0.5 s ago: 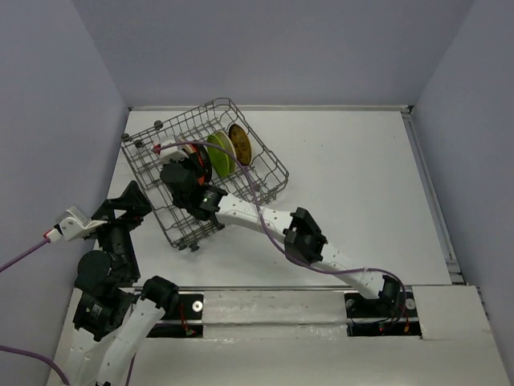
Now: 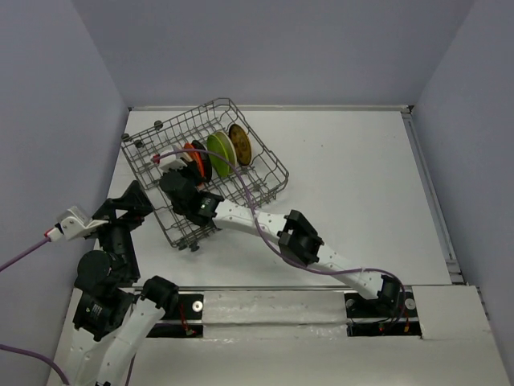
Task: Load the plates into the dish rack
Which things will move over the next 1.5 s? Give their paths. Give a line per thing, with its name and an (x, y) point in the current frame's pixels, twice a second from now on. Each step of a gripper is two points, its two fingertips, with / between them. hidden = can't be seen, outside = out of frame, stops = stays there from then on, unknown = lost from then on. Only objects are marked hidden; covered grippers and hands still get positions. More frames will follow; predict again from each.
left gripper: (136, 181)/(153, 208) (137, 181)/(153, 209) (140, 179)/(154, 207) (166, 170)/(176, 198)
right gripper: (180, 169)/(194, 163) (181, 175)/(201, 193) (176, 170)/(214, 154) (302, 191)/(301, 165)

